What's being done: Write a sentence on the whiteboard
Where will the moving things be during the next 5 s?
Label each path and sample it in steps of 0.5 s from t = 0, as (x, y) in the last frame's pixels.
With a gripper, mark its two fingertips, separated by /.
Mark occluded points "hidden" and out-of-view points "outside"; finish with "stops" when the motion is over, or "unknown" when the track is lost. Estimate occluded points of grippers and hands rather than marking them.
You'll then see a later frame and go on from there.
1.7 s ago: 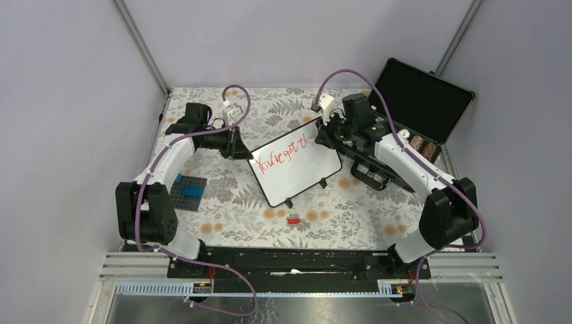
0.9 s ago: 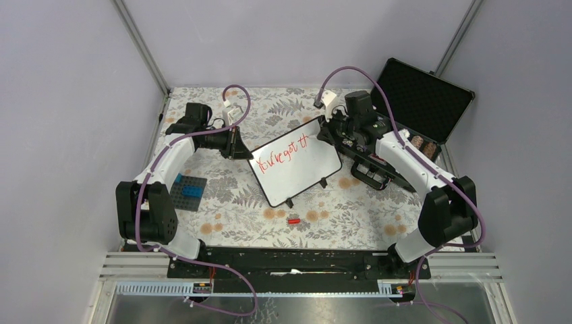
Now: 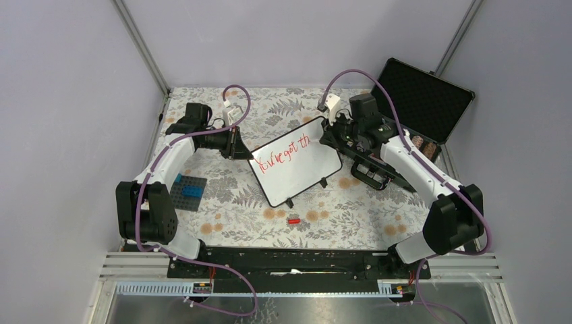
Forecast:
white marker pen: (325, 141) (324, 138) (324, 136) (326, 135) (327, 136) (328, 140) (327, 134) (327, 131) (326, 131) (329, 130) (331, 130)
robot's right gripper: (322, 140)/(323, 139) (321, 137)/(322, 136) (320, 135)/(322, 134) (324, 133)/(325, 132) (323, 135)/(324, 134) (324, 140)/(325, 139) (325, 132)/(326, 131) (324, 129)/(325, 128) (323, 130)/(324, 129) (325, 130)/(327, 129) (329, 128)/(330, 127)

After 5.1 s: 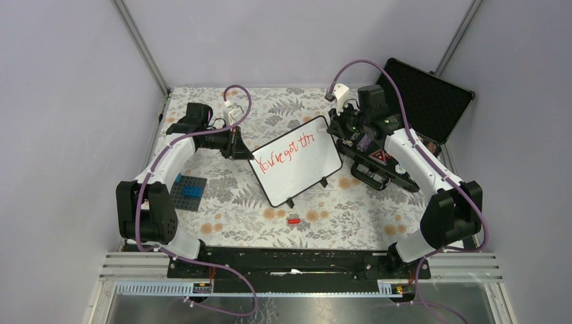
white marker pen: (332, 131) (332, 132) (332, 133) (331, 133) (331, 132) (331, 132) (330, 134) (330, 136) (331, 138) (331, 139) (330, 142)
robot's right gripper: (329, 130)/(330, 128) (329, 132)/(330, 131) (329, 132)/(330, 131) (329, 133)/(330, 131) (327, 132)/(329, 131) (326, 131)/(327, 130) (325, 133)/(326, 132) (326, 135)/(327, 134) (328, 136)/(329, 135) (329, 138)/(330, 137) (325, 142)/(326, 141)

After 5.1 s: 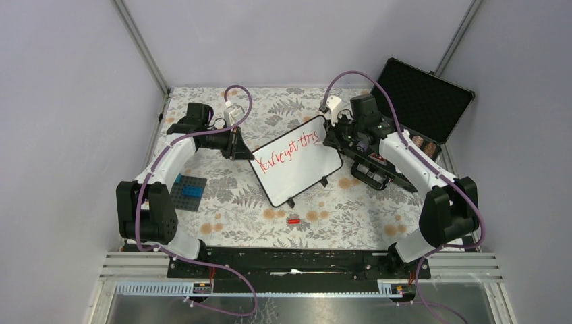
white marker pen: (329, 143) (335, 138) (335, 136) (334, 135) (333, 133) (334, 145) (345, 164) (353, 161) stops
robot's left gripper: (254, 157)/(254, 157) (254, 157)/(254, 157) (254, 157)/(254, 157) (254, 157)/(255, 157) (251, 151)/(255, 153) (234, 125)/(246, 134) (272, 172)/(275, 189) (287, 215)/(286, 231) (291, 216)/(291, 230) (293, 223)/(293, 227) (291, 215)/(291, 215)
robot's right gripper: (325, 143)/(326, 141) (332, 137)/(333, 136) (331, 136)/(332, 134) (332, 135)/(333, 134) (329, 134)/(330, 132) (330, 144)/(331, 143) (342, 164)/(343, 163) (351, 160)/(352, 159) stops

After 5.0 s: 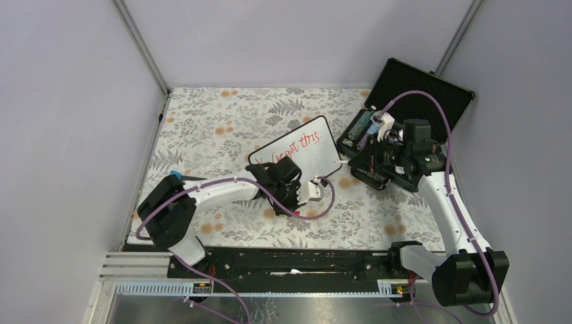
white marker pen: (352, 163) (343, 170) (330, 182) (324, 179) (321, 173) (318, 173) stops
red marker cap: (294, 213) (291, 194) (291, 190) (291, 187) (288, 173) (288, 178) stops
robot's left gripper: (291, 213)/(291, 214) (289, 193)/(289, 194) (288, 191)/(288, 192) (289, 189)/(289, 190) (284, 174)/(284, 175) (286, 178)/(287, 179) stops
robot's right gripper: (350, 162)/(351, 161) (343, 166)/(344, 166) (329, 182)/(329, 181) (324, 178)/(324, 177) (323, 171)/(323, 171) (319, 172)/(320, 171) stops

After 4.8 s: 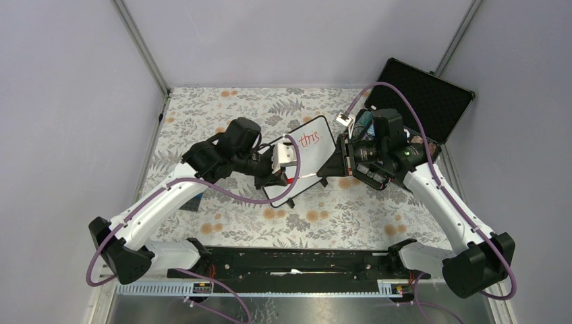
white marker pen: (314, 174) (313, 175) (312, 175) (311, 175) (310, 176) (308, 178) (307, 179) stops
robot's left gripper: (287, 182)/(287, 183) (288, 183)/(288, 184) (288, 183)/(288, 184) (288, 183)/(288, 184) (289, 182)/(289, 183) (292, 183)/(292, 184) (289, 185)/(289, 186) (289, 176)/(291, 185) (281, 157)/(284, 171) (282, 178)/(284, 190) (290, 191)/(291, 194)
robot's right gripper: (317, 173)/(317, 172) (316, 174)/(317, 173) (316, 175)/(316, 174) (316, 174)/(316, 174) (315, 175)/(315, 174) (311, 177)/(311, 176) (304, 181)/(304, 180) stops

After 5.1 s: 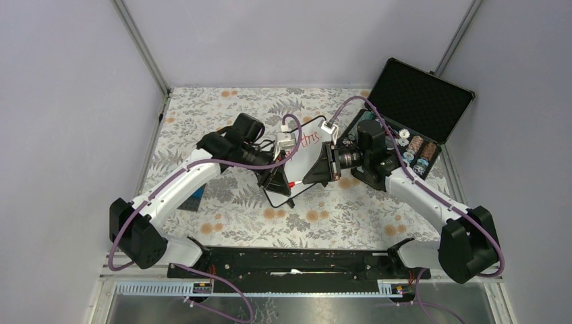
white marker pen: (305, 181) (304, 183) (303, 184) (302, 185) (306, 167) (287, 153) (222, 118) (219, 162) (224, 163) (232, 166) (230, 167)
red marker cap: (289, 185) (287, 188) (287, 189) (286, 191) (290, 172) (268, 164) (214, 137) (209, 177) hidden (225, 183) (226, 183)
robot's left gripper: (291, 191)/(291, 193) (290, 195)/(291, 196) (289, 197)/(289, 198) (289, 197)/(289, 199) (292, 178)/(293, 180) (274, 168)/(275, 170) (217, 141)/(219, 141) (217, 176)/(219, 176) (224, 182)/(226, 182) (222, 182)/(228, 183) (222, 182)/(233, 183)
robot's right gripper: (302, 181)/(302, 180) (301, 183)/(301, 183) (298, 186)/(298, 185) (297, 186)/(297, 186) (304, 167)/(304, 166) (329, 131)/(330, 122) (329, 146)/(335, 140) (331, 161)/(341, 154) (332, 164)/(343, 156) (334, 167)/(346, 156) (337, 168)/(352, 156)

